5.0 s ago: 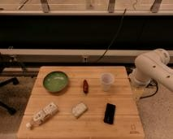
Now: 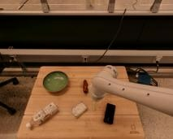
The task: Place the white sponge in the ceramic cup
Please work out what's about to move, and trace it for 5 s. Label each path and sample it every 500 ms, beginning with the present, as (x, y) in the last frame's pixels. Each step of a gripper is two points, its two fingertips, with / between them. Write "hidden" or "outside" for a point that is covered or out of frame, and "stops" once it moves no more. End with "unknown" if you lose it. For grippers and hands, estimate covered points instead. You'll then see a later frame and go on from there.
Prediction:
robot's right gripper: (94, 110)/(88, 91) (89, 112)/(84, 93) (86, 113)/(82, 94) (85, 113)/(80, 94) (84, 112)/(80, 94) (84, 112)/(80, 94) (84, 112)/(80, 94) (82, 115)/(77, 98) (79, 117)/(74, 100) (77, 113)/(76, 107) (77, 112)/(77, 111)

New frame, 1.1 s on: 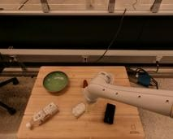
white sponge: (79, 110) (79, 110) (79, 110) (79, 110) (79, 110) (79, 110) (79, 110) (79, 108) (79, 108) (82, 104) (85, 101)
robot's right gripper: (86, 113)/(82, 94) (85, 113)/(80, 94) (85, 112)/(80, 94) (84, 112)/(80, 94) (84, 112)/(80, 94) (81, 116)/(76, 98) (79, 116)/(74, 101) (77, 112)/(76, 108) (77, 112)/(77, 111) (77, 111)/(77, 110) (71, 101)/(71, 100)

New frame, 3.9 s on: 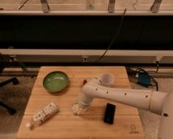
white sponge: (78, 108) (81, 105) (84, 102) (87, 99) (90, 95) (92, 92) (95, 89) (98, 86) (101, 83) (104, 79) (106, 76)
robot's right gripper: (77, 112)/(77, 111) (77, 112)/(77, 111) (73, 104)/(72, 103) (71, 93)/(70, 92) (76, 82)/(75, 81) (83, 84)/(81, 79) (88, 81)/(88, 79) (96, 80)/(95, 77) (101, 79)/(100, 76) (105, 78)/(105, 76) (106, 78)/(106, 76)

